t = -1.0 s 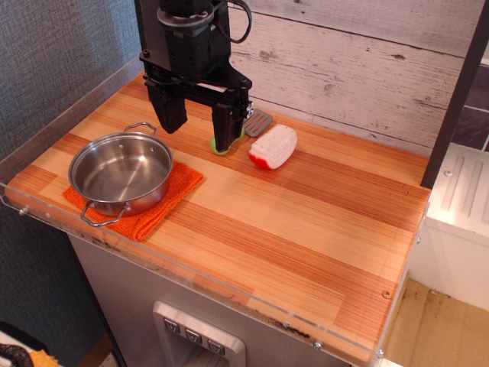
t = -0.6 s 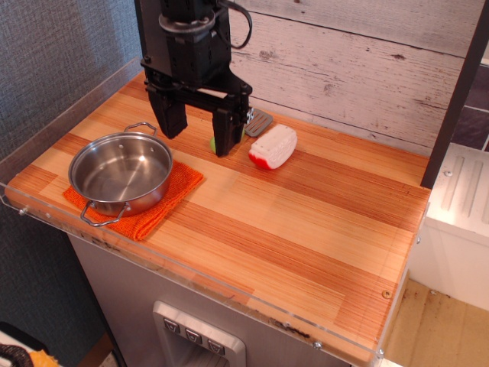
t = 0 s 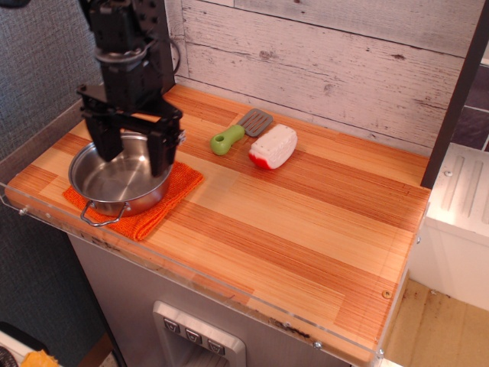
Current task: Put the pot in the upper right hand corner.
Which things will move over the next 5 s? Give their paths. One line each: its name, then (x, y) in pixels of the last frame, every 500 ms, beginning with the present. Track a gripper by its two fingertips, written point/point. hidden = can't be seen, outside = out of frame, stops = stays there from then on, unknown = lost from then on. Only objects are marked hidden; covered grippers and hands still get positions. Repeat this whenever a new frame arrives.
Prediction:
steel pot: (121, 174) (131, 172) (131, 177) (131, 177) (131, 177) (131, 177) (131, 177) (225, 179) (320, 180) (364, 178) (319, 182)
black robot gripper: (111, 158)/(159, 174) (117, 186)/(165, 203) (128, 171)/(176, 188) (137, 164)/(187, 182) (152, 184)/(198, 204) (163, 188)/(182, 198) (162, 183)/(173, 190) (250, 186)/(260, 191) (338, 188)/(348, 193) (383, 185)/(393, 191) (344, 205)/(354, 212)

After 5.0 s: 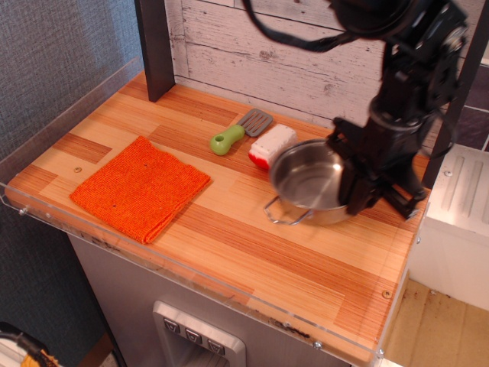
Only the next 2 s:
steel pot: (319, 182) (328, 178) (345, 169) (347, 179) (346, 180)
black robot gripper: (344, 205)/(354, 212) (354, 197)/(365, 203) (368, 186)/(379, 193) (356, 162)/(386, 182) (254, 100)/(317, 122)

